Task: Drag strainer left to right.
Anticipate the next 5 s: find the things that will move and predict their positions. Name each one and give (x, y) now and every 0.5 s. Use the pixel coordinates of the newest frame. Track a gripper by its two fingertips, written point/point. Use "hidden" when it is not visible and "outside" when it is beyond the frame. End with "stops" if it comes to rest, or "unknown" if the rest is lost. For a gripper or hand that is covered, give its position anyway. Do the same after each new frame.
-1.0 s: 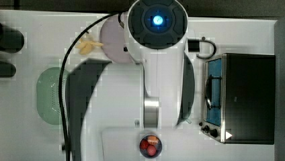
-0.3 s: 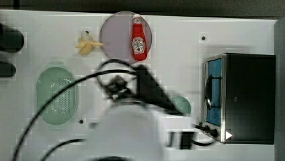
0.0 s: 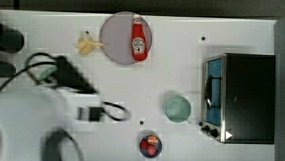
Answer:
green oval strainer: (57, 96) (57, 96) (58, 96) (59, 96) (60, 95) (63, 94) (69, 92) (87, 89) (108, 89) (127, 90) (133, 91)
gripper: (95, 106)/(73, 81) (55, 121)/(43, 100) (49, 113)/(45, 92) (59, 106)/(57, 86) (78, 109)/(79, 92) (76, 106)/(76, 88) (84, 104)/(85, 86) (102, 103)/(104, 85) (124, 103)/(126, 85) (138, 102)/(140, 85) (146, 102)/(146, 85)

